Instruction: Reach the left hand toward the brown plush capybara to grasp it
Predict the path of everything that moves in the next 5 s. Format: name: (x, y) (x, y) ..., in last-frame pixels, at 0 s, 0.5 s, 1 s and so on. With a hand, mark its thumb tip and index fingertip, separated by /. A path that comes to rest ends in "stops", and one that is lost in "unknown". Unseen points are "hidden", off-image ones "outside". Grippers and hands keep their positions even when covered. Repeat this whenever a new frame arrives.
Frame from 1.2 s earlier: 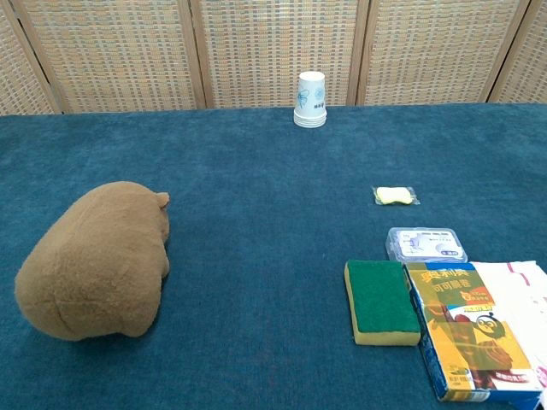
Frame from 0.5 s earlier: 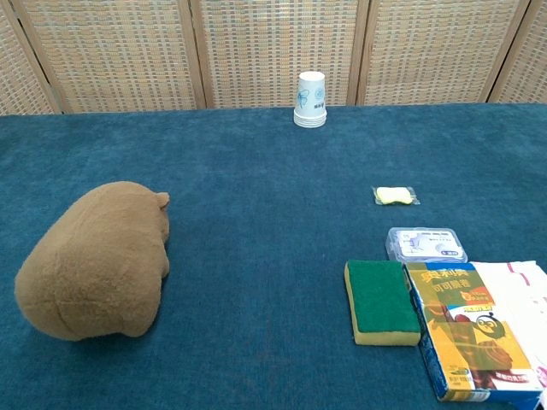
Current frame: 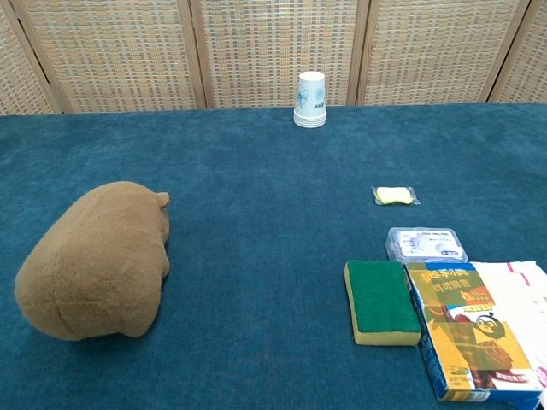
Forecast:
left robot hand: outside outside outside (8, 159)/(21, 149) (46, 181)/(56, 172) (71, 197)/(79, 188) (83, 202)/(93, 191) (88, 202)/(99, 191) (91, 202)/(101, 192) (85, 206)/(95, 196) (88, 208)/(98, 197)

